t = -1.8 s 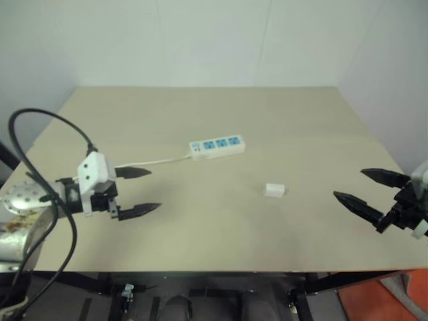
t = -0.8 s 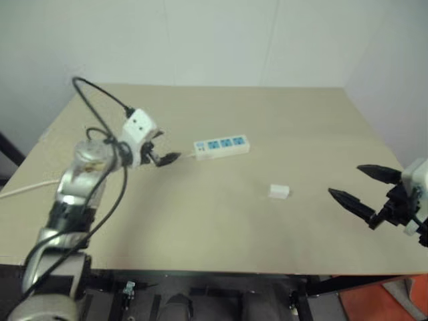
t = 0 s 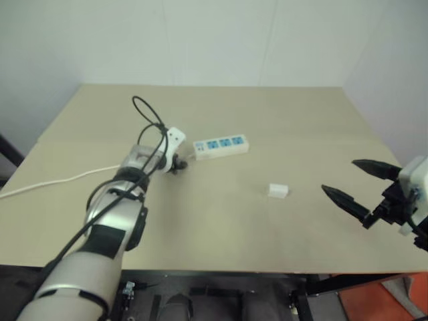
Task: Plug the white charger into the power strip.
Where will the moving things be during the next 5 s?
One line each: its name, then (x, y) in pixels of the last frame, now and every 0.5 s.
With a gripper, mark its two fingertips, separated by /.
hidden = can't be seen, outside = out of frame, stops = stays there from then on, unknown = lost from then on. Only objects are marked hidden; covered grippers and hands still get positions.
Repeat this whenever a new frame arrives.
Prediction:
white power strip with blue sockets: (221, 147) (215, 144) (224, 176) (227, 189) (227, 189) (227, 189) (228, 193) (227, 201) (226, 210) (229, 215) (232, 215)
left gripper: (179, 159)/(187, 165) (182, 164)/(185, 167) (181, 192)/(183, 196) (179, 194)/(183, 211) (190, 180)/(198, 205) (203, 178)/(211, 203) (205, 184)/(214, 209) (204, 191)/(210, 216) (203, 197)/(205, 223) (207, 201)/(208, 226) (210, 200)/(211, 226)
right gripper: (352, 162)/(321, 186) (350, 162)/(320, 187) (346, 167)/(317, 190) (343, 169)/(314, 193) (343, 171)/(314, 194) (343, 171)/(314, 195) (340, 172)/(312, 196) (336, 173)/(310, 197) (332, 174)/(307, 199) (320, 173)/(301, 201) (290, 166)/(278, 193)

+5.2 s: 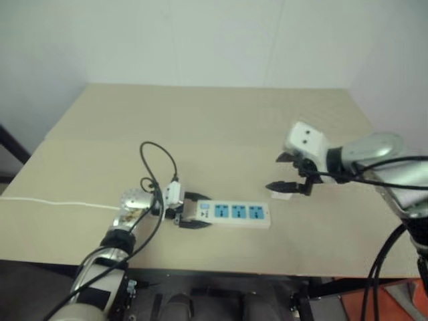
white charger: (281, 192) (280, 192) (280, 192) (278, 189) (275, 175) (246, 149) (225, 179) (217, 195) (214, 197) (219, 201) (225, 204)
right gripper: (276, 160)/(265, 187) (274, 170)/(267, 192) (272, 179)/(268, 197) (269, 184)/(267, 196) (264, 172)/(261, 181) (239, 137)/(234, 144) (221, 167)/(215, 174) (212, 184)/(206, 193) (210, 186)/(204, 195) (213, 190)/(208, 200) (219, 194)/(216, 205)

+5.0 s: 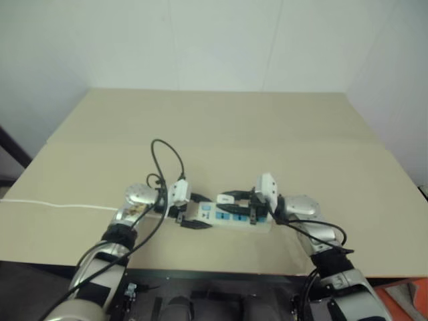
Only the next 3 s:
left gripper: (213, 202)/(213, 226) (211, 202)/(211, 226) (210, 202)/(210, 227) (209, 203)/(208, 229) (206, 199)/(201, 230) (190, 190)/(187, 221) (176, 187)/(175, 217)
right gripper: (219, 194)/(216, 205) (217, 194)/(213, 206) (217, 195)/(212, 213) (218, 196)/(212, 223) (235, 188)/(230, 217) (283, 183)/(275, 211) (314, 191)/(304, 219)

